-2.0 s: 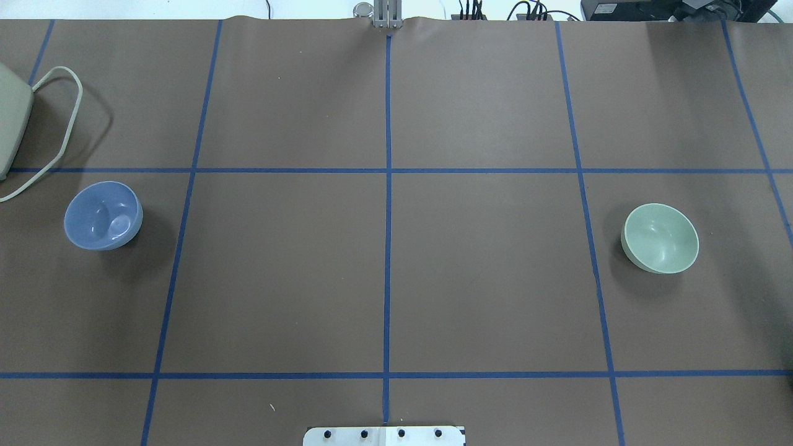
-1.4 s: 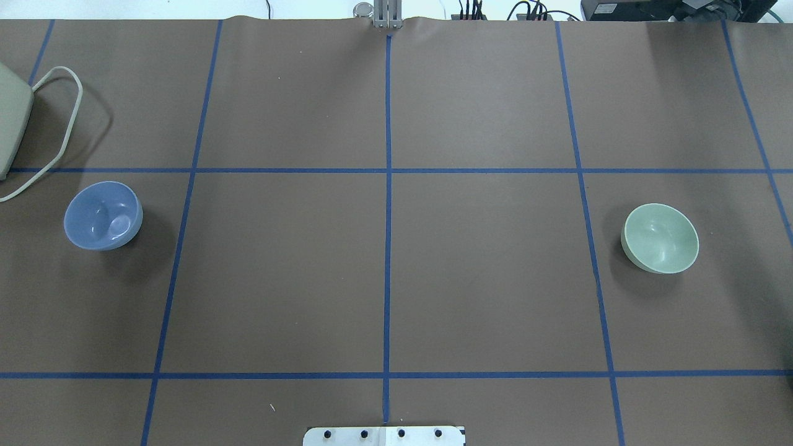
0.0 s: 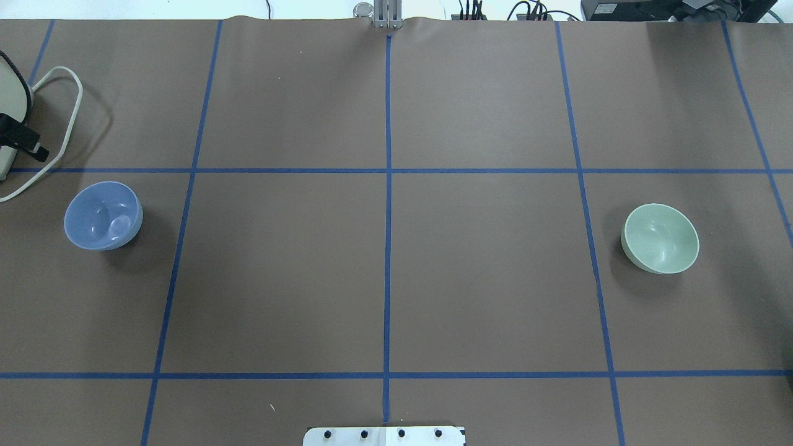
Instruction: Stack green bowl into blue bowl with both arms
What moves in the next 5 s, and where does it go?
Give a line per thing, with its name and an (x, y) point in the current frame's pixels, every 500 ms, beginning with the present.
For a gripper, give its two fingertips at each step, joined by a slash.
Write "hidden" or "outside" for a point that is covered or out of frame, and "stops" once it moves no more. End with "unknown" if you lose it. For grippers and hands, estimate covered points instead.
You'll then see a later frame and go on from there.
blue bowl: (103, 216) (103, 216) (104, 215) (106, 214) (108, 212) (133, 190) (193, 166) (277, 174) (332, 199) (370, 217) (383, 229)
robot's left gripper: outside/(42, 157) (22, 175)/(63, 178) (46, 209)/(84, 210) (66, 220)/(88, 219) (79, 219)/(80, 219) (98, 203)/(100, 203) (165, 180)/(167, 179) (245, 191)/(247, 190) (299, 220)/(301, 219) (335, 235)/(337, 234) (349, 249)/(351, 248)

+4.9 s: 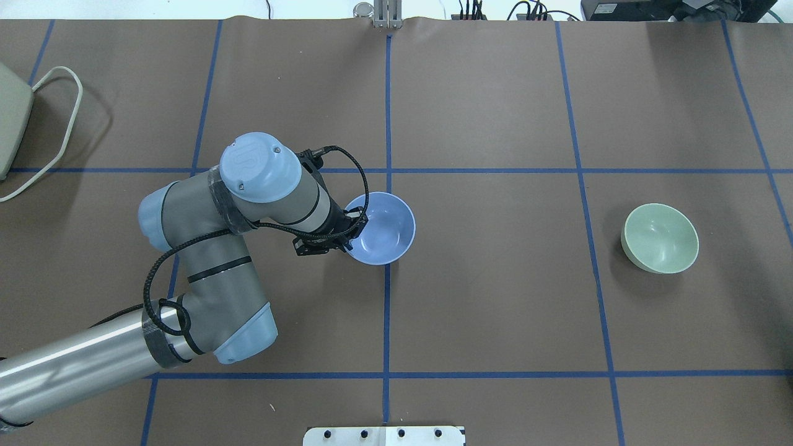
blue bowl: (379, 228) (395, 232) (396, 230) stops
robot's left gripper: (346, 246)/(348, 245) (361, 250)/(364, 249) (359, 243)/(361, 242) (361, 240)/(363, 239) (344, 238)/(377, 227) (296, 205)/(340, 190) (221, 159)/(268, 152) (172, 153)/(219, 153) (164, 155)/(211, 155) stops
robot's right gripper: outside outside outside outside outside outside (751, 219)/(779, 211) (708, 216)/(738, 210) (673, 213)/(702, 208) (653, 220)/(682, 214) (651, 226)/(672, 221)

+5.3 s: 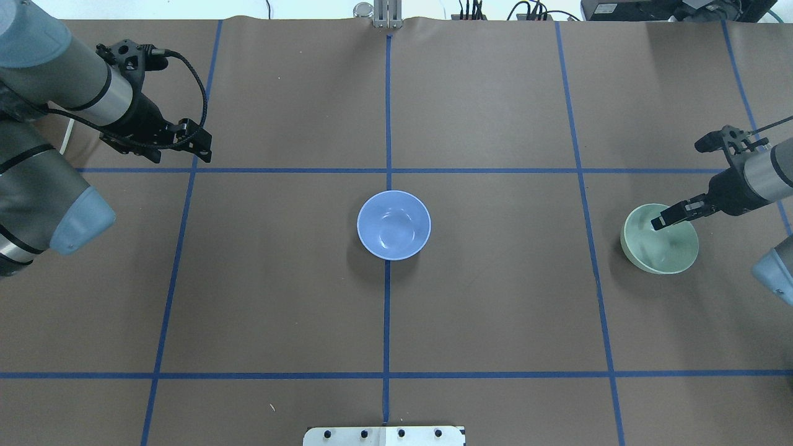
green bowl: (659, 239) (652, 243) (648, 239) (643, 234) (640, 230) (625, 215) (595, 189) (528, 175) (480, 180) (443, 196) (405, 211)
robot's left gripper: (161, 158)/(207, 158) (161, 158)/(207, 159) (161, 159)/(207, 159) (161, 159)/(207, 159) (161, 159)/(208, 159) (161, 157)/(207, 157) (137, 139)/(184, 141) (101, 129)/(148, 135) (86, 127)/(132, 135) stops
robot's right gripper: (651, 227)/(671, 221) (659, 228)/(666, 226) (661, 227)/(664, 226) (661, 227)/(664, 226) (659, 224)/(660, 224) (645, 212)/(647, 212) (612, 186)/(614, 185) (561, 166)/(563, 166) (484, 185)/(487, 185) (450, 198)/(454, 197) (434, 210)/(438, 210)

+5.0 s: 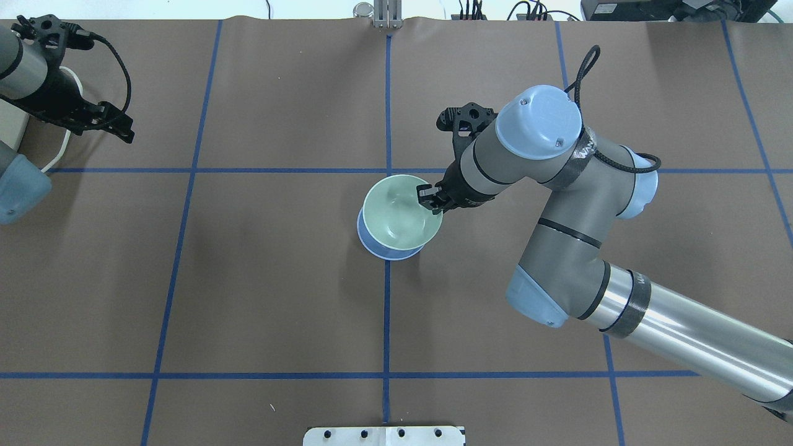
robot's right gripper: (434, 211)/(437, 210) (428, 211)/(432, 211) (426, 213)/(429, 213) (426, 216)/(429, 216) (428, 214)/(431, 214) (425, 214)/(429, 214) (425, 219)/(428, 218) (425, 220)/(428, 220) (422, 221)/(430, 220) (412, 213)/(448, 210) (454, 151)/(501, 153)

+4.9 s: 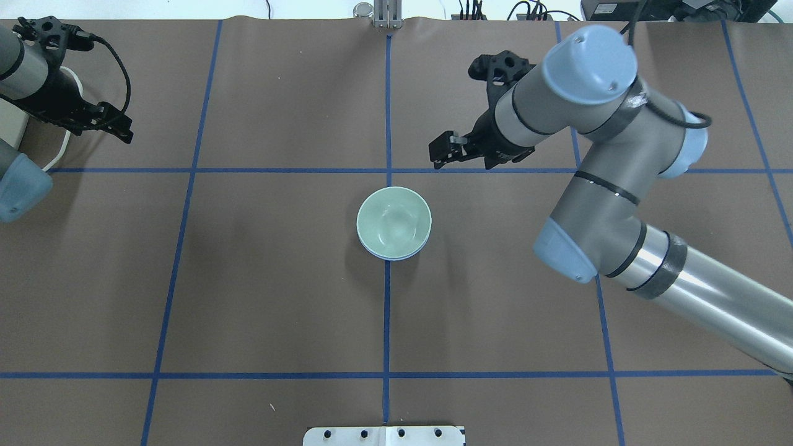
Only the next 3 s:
robot's left gripper: (82, 130)/(128, 138) (75, 125)/(122, 134) (24, 104)/(69, 115) outside outside outside outside
robot's right gripper: (438, 165)/(485, 166) (524, 115)/(570, 121) (636, 120)/(682, 116) (726, 148)/(773, 148) outside outside outside

